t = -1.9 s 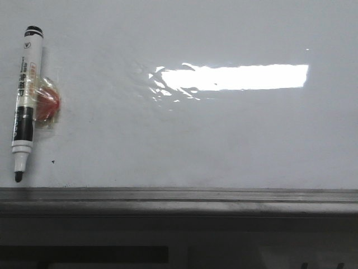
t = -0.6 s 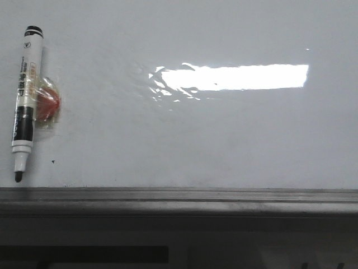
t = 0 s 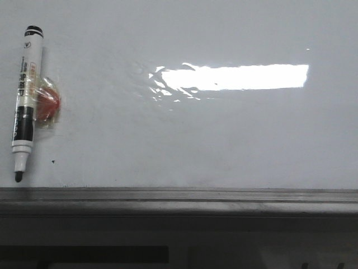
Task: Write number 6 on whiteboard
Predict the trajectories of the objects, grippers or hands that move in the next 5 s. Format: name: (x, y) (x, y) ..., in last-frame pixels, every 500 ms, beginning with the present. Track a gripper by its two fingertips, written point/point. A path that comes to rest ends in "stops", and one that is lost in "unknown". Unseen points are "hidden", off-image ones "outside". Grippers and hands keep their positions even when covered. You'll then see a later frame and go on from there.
left gripper: outside outside outside outside outside outside outside outside (10, 13)/(0, 20) (12, 53)/(0, 62) (48, 117)/(17, 123)

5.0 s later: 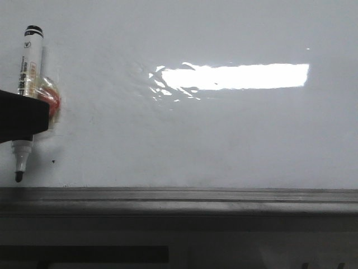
black-and-white marker with taped red magnet: (30, 102) (46, 101) (62, 99) (77, 93) (92, 83) (104, 71) (122, 73) (122, 68) (126, 64) (163, 25) (182, 13)
left gripper: (48, 117)/(17, 123) (59, 120)/(33, 119) (70, 123)/(48, 115) (78, 122)/(60, 107) (84, 118)/(69, 96) (90, 111)/(77, 84) (110, 117)/(93, 83) (111, 113)/(94, 79) (115, 124)/(102, 73) outside outside
right gripper: outside outside outside outside outside (173, 54)/(213, 56) (142, 44)/(191, 50) (133, 38)/(166, 45) (139, 34)/(166, 41) outside outside

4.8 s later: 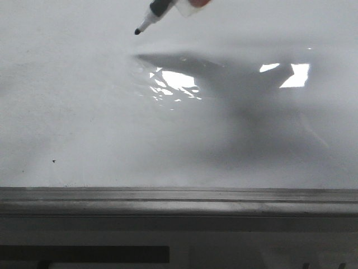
black-and-white marker with taped red magnet: (185, 1) (178, 31) (171, 61) (162, 59) (155, 50) (125, 56) (81, 65) (66, 78) (63, 90) (63, 98) (62, 98)
left gripper: outside outside outside (109, 93)/(80, 38) (124, 105)/(100, 66) (116, 111)/(87, 75) (85, 109)/(42, 57) (74, 119)/(28, 58) (73, 126)/(33, 91) (70, 104)/(37, 117) (60, 73)/(26, 94)
right gripper: outside outside (175, 36)/(195, 43) (176, 18)/(196, 26) (171, 7)/(193, 18) (178, 5)/(196, 13) (198, 1)/(205, 4) (201, 0)/(207, 3) (201, 0)/(206, 3) (198, 0)/(204, 3) (194, 0)/(199, 2)

